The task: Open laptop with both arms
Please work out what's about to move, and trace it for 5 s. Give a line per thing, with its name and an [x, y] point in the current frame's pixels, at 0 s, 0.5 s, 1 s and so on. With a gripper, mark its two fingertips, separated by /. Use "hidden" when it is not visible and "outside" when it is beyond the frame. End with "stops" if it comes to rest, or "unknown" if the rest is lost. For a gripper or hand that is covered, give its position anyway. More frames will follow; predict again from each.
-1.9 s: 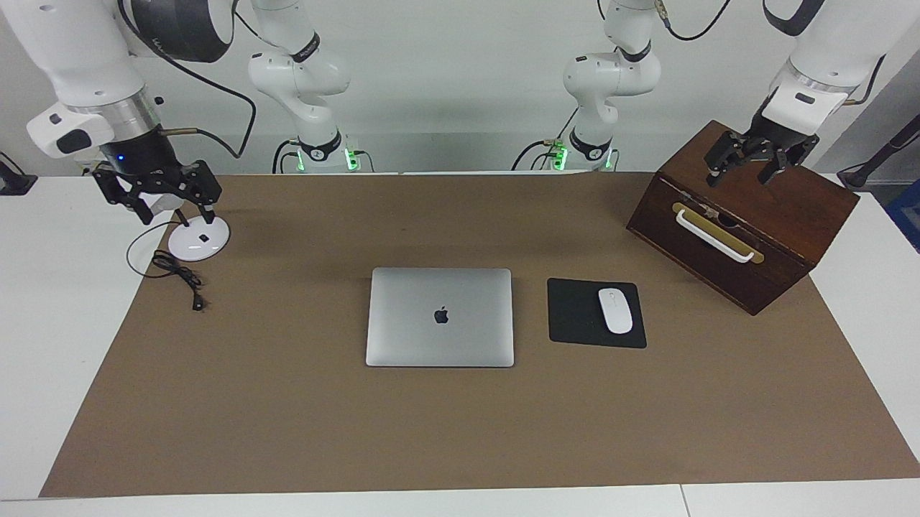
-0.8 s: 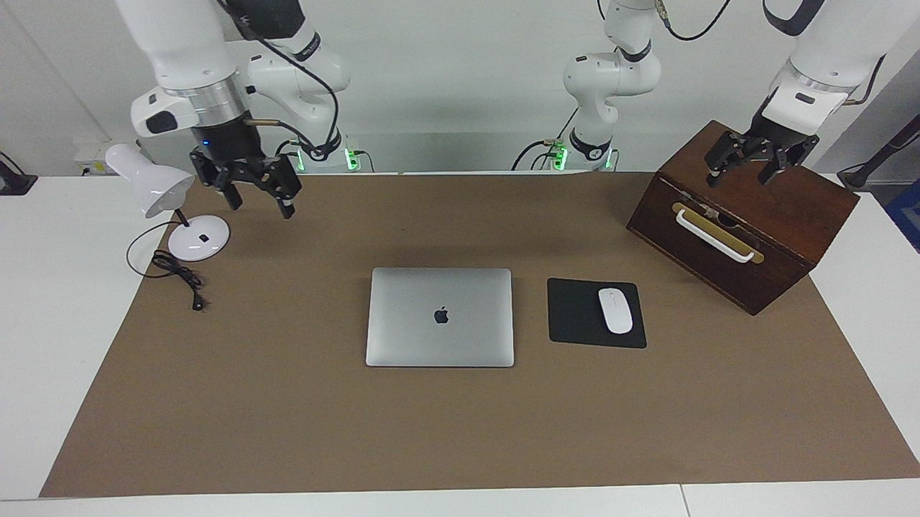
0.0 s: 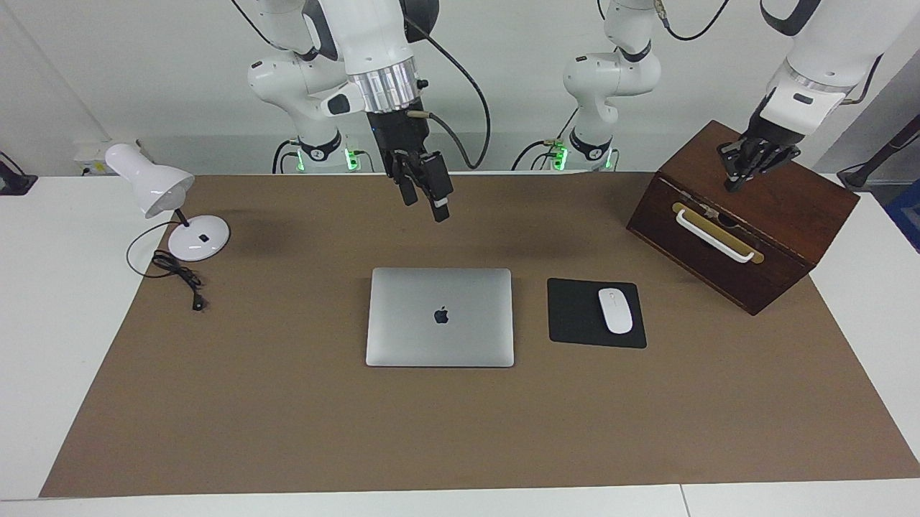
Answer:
robot's left gripper: [729, 187]/[735, 187] [732, 193]/[733, 193] [709, 221]/[709, 221] [667, 235]/[667, 235] [630, 241]/[630, 241] [593, 251]/[593, 252] [561, 255]/[561, 256] [545, 255]/[545, 255] [531, 261]/[532, 261] [520, 265]/[520, 265] [513, 270]/[513, 270]
robot's right gripper: [411, 204]/[440, 219] [441, 228]/[463, 243] [448, 260]/[465, 273] [443, 277]/[458, 290] [439, 284]/[450, 296] [454, 235]/[463, 247] [459, 229]/[466, 243] [457, 235]/[463, 248] [457, 244]/[463, 256] [458, 252]/[463, 264] [455, 258]/[461, 270]

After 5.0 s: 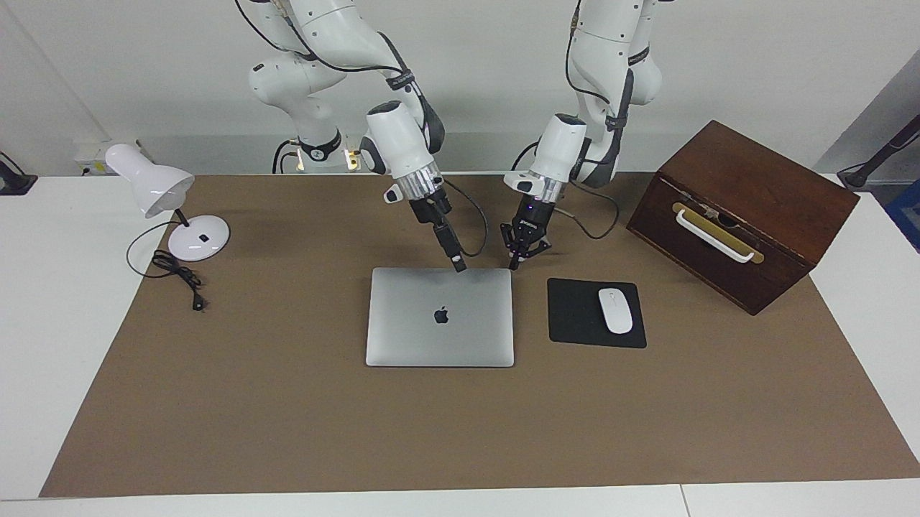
robot's left gripper: [513, 270]/[513, 270] [511, 272]/[511, 272] [507, 277]/[507, 277] [504, 281]/[504, 281] [503, 284]/[503, 285] stops
robot's right gripper: [456, 258]/[462, 270] [448, 260]/[454, 271] [442, 265]/[448, 276] [442, 266]/[448, 276] [442, 266]/[448, 276] [442, 266]/[448, 276] [442, 270]/[448, 280] [442, 272]/[448, 282] [440, 279]/[446, 289] [443, 282]/[450, 293] [447, 288]/[454, 301]

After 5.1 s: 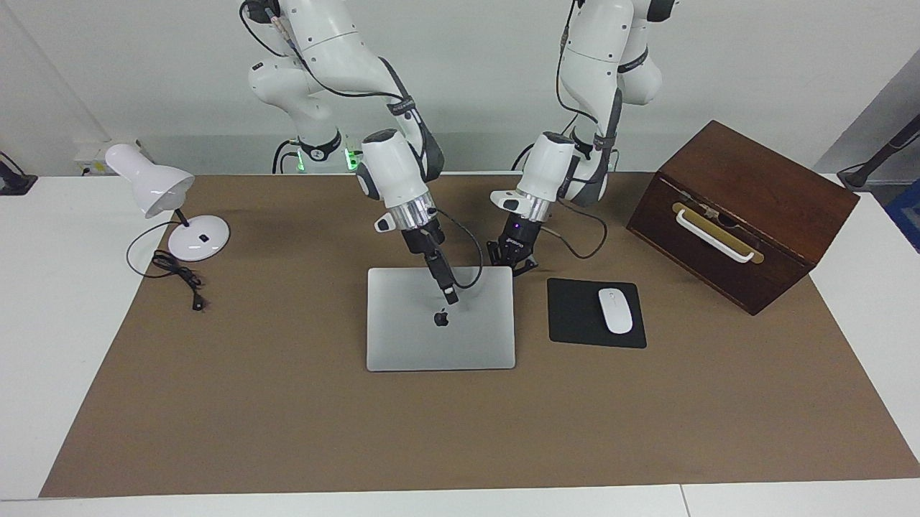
robot's right gripper: [446, 289]/[454, 303] [446, 296]/[454, 312] [446, 308]/[454, 328] [438, 321]/[447, 345] [435, 329]/[445, 356] [429, 322]/[439, 352] [424, 318]/[437, 348] [397, 308]/[413, 339] [351, 258]/[368, 289] [258, 229]/[285, 253] [194, 236]/[235, 249]

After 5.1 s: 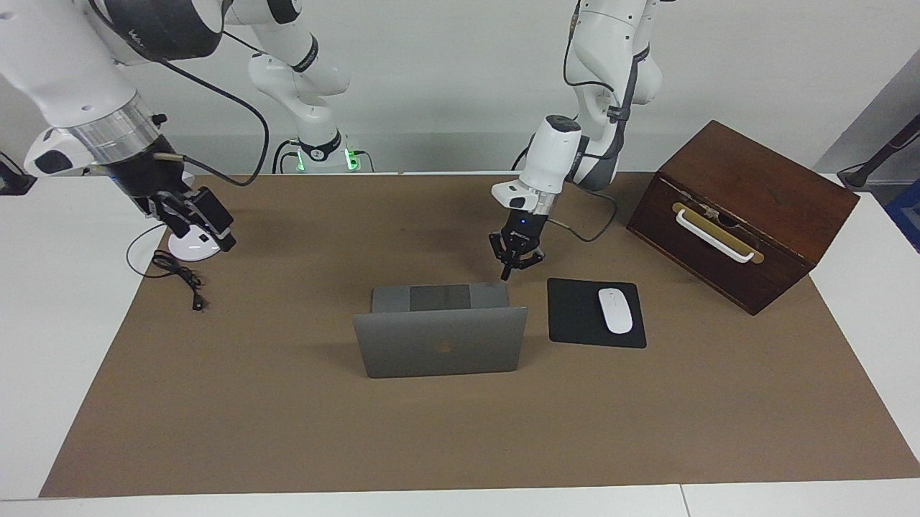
robot's left gripper: [503, 281]/[503, 281] [518, 275]/[518, 275] [566, 258]/[566, 259] [623, 244]/[623, 244] [680, 219]/[681, 219] [719, 208]/[737, 209] [720, 202]/[770, 201] [723, 196]/[770, 195] stops
robot's right gripper: [187, 235]/[230, 247] [149, 194]/[200, 200] [158, 200]/[209, 204] [156, 221]/[204, 226] [164, 224]/[212, 228] [165, 225]/[213, 228] [167, 225]/[216, 228] [172, 212]/[220, 215] [167, 186]/[216, 189] stops

